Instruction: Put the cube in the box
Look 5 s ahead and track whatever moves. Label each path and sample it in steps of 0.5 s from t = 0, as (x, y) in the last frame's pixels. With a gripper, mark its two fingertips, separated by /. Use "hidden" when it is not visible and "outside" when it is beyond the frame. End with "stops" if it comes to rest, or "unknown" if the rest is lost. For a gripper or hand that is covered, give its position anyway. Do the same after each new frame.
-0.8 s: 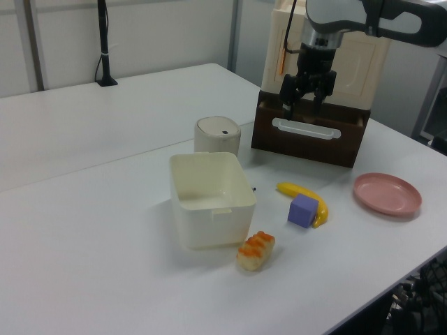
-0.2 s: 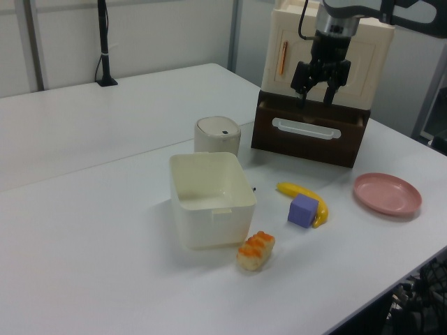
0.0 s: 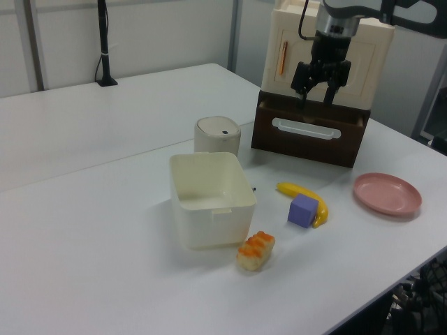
gripper: (326, 104)/(300, 109) (324, 118)/(298, 123) (326, 142)/(302, 149) (336, 164)/(314, 172) (348, 165)/(326, 172) (339, 171)/(323, 184) (323, 178)/(312, 194) (312, 185)/(300, 200) (308, 194)/(296, 209) (305, 197)/(293, 212) (305, 201)/(295, 214)

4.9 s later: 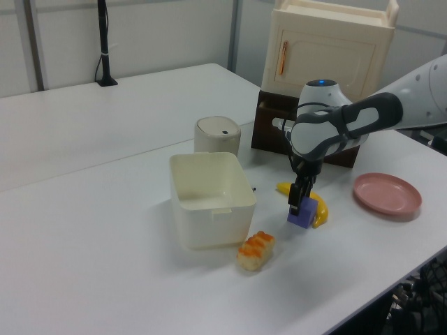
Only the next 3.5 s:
purple cube: (302, 211) (298, 200) (288, 147) (250, 148) (215, 195) (206, 209) stops
gripper: (305, 200)/(295, 214) (300, 191)/(292, 200) (292, 138)/(282, 146) (251, 134)/(238, 141) (244, 137)/(223, 149) (269, 130)/(246, 141) (320, 110)/(293, 116) (318, 113)/(291, 117)

